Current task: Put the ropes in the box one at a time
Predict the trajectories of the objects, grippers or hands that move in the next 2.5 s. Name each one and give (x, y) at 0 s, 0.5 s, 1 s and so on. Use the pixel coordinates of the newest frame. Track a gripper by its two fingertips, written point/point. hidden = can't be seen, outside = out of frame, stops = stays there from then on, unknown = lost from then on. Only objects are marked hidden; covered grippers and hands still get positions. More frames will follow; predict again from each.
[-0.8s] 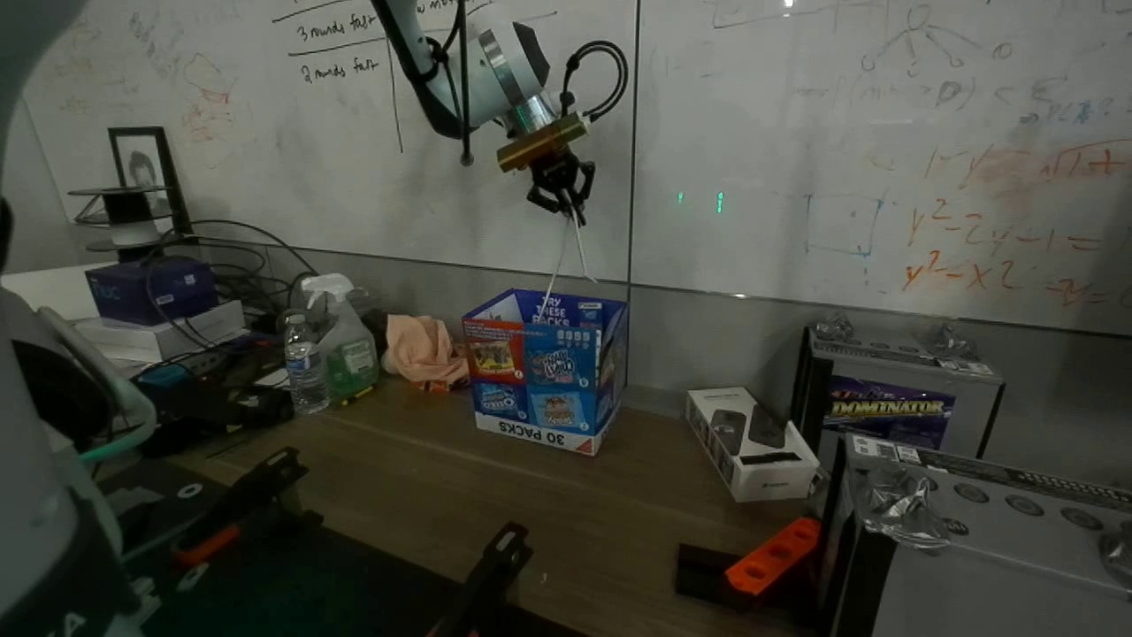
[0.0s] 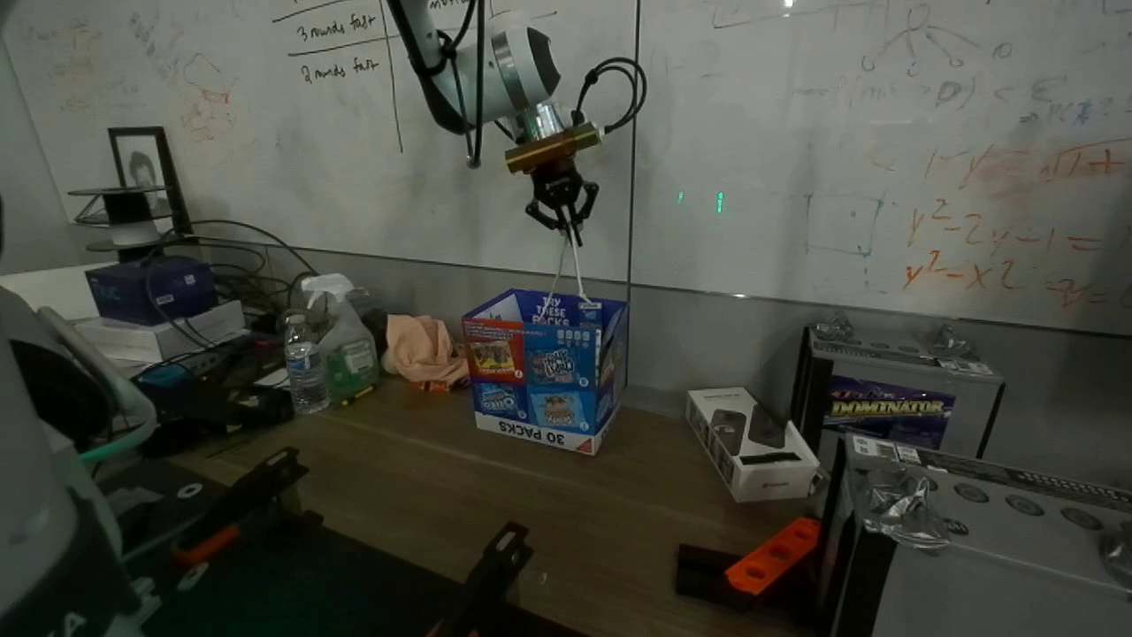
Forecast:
gripper: (580, 245)/(577, 246) (594, 243)/(563, 253) (636, 192)/(581, 206) (656, 132)/(585, 136) (685, 22)/(590, 30) outside

